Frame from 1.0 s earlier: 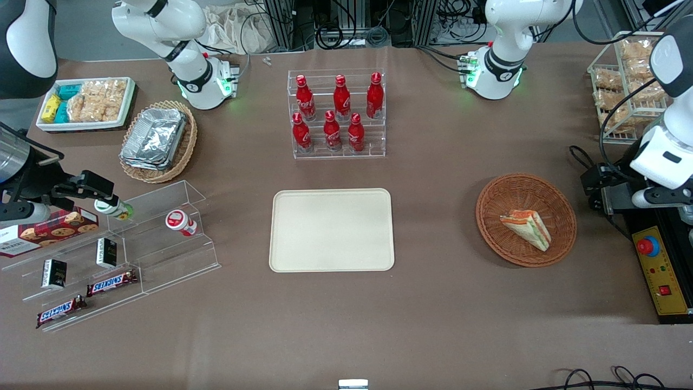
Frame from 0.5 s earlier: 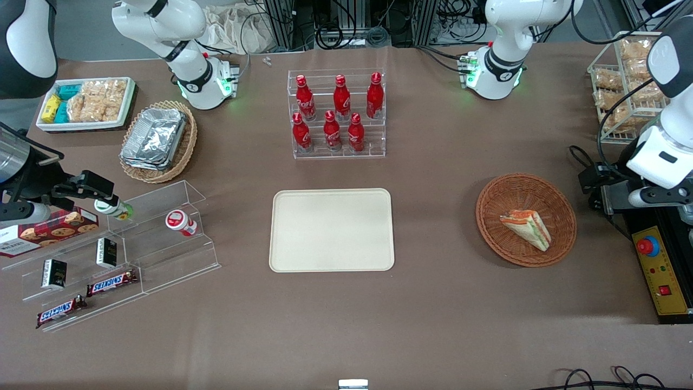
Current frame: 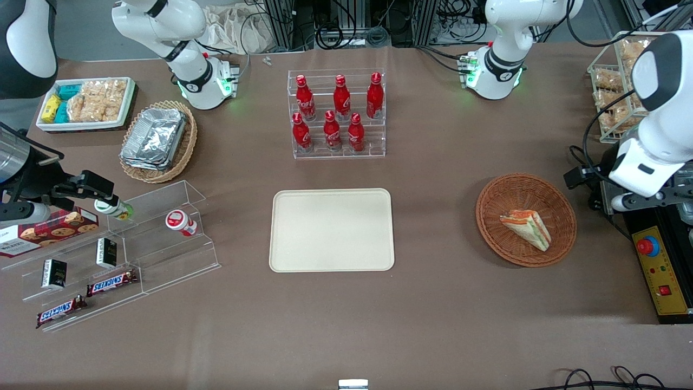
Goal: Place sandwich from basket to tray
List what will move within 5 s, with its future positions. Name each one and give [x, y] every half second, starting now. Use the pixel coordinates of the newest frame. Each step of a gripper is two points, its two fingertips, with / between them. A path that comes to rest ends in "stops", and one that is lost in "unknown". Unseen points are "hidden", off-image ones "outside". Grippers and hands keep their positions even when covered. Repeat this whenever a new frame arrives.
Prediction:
triangular sandwich: [527, 227] [527, 227] [527, 227] [527, 227] [528, 227] [534, 218] [546, 200] [514, 187] [466, 186] [414, 196] [387, 212]
gripper: [568, 187]/[608, 180] [550, 205]/[578, 185] [532, 226]/[548, 200] [525, 233]/[539, 208] [528, 234]/[536, 215] [536, 219]/[538, 213] [558, 197]/[560, 192] [519, 181]/[524, 178] [463, 170]/[468, 168] [410, 182]/[414, 182] [384, 198]/[388, 198]

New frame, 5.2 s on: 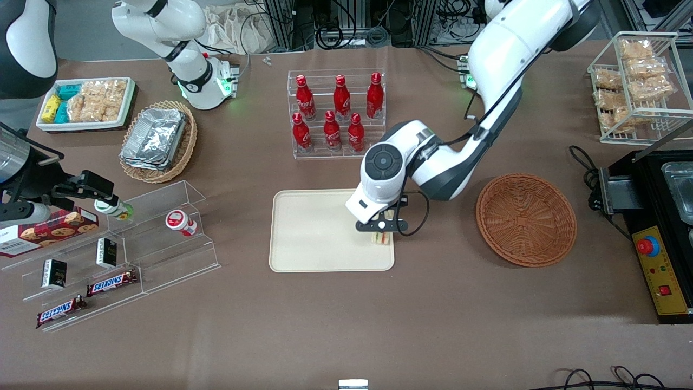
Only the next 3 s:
triangular sandwich: [380, 220] [375, 231] stops
gripper: [380, 210]/[384, 210] [373, 222]/[378, 221] [377, 221]/[399, 218] [432, 207]/[468, 205] [508, 186]/[551, 185] [544, 182]/[588, 176] [564, 183]/[608, 175]

